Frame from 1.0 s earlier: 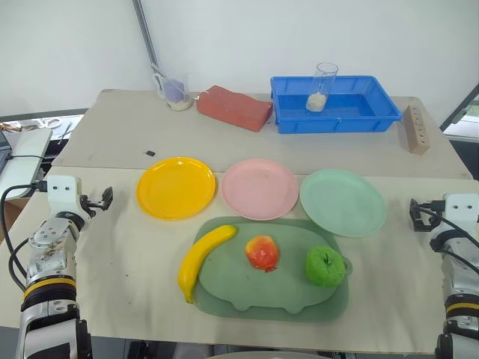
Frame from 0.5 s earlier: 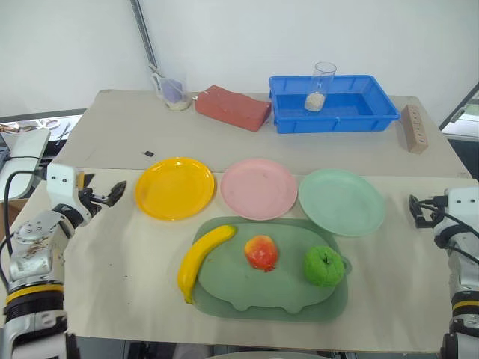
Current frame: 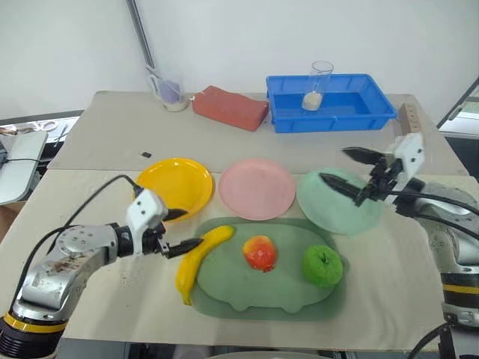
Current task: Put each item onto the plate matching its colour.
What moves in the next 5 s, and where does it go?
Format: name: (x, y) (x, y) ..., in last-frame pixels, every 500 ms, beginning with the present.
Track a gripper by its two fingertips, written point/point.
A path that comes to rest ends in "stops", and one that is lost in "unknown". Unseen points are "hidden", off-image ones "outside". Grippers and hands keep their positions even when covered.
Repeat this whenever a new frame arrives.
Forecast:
yellow banana: (199, 257) (201, 257) (187, 223) (169, 180) stops
red-yellow pomegranate: (262, 253) (262, 253) (262, 253) (262, 253) (262, 253) (262, 253) (262, 253) (263, 233) (263, 180) (262, 186) (262, 186)
left gripper: (204, 240)/(188, 212) (218, 265)/(207, 236) (200, 223)/(189, 208) (180, 177)/(165, 169) (197, 218)/(192, 194) (215, 259)/(220, 218) (220, 278)/(227, 231) (218, 259)/(220, 217) (222, 210)/(209, 177) (221, 205)/(207, 174) (232, 266)/(237, 220)
right gripper: (319, 174)/(341, 150) (268, 242)/(272, 200) (259, 217)/(268, 178) (248, 185)/(263, 149) (258, 220)/(266, 182) (269, 254)/(268, 216) (268, 263)/(263, 232) (263, 237)/(263, 217) (261, 182)/(269, 166) (266, 174)/(279, 148) (328, 268)/(324, 231)

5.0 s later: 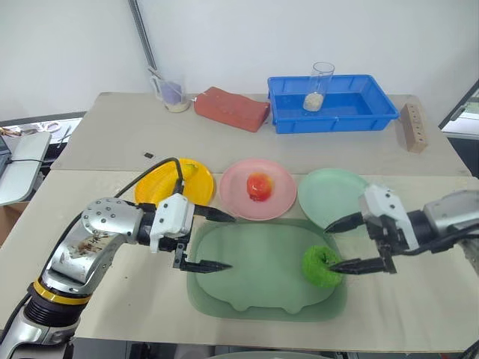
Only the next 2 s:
green apple: (325, 267) (325, 267) (326, 262) (360, 168) (343, 187)
left gripper: (232, 266)/(237, 220) (238, 273)/(243, 225) (239, 273)/(245, 226) (263, 203)/(251, 162) (266, 211)/(254, 169)
right gripper: (328, 268)/(324, 231) (323, 279)/(321, 242) (320, 272)/(320, 241) (349, 169)/(368, 154) (335, 186)/(358, 171)

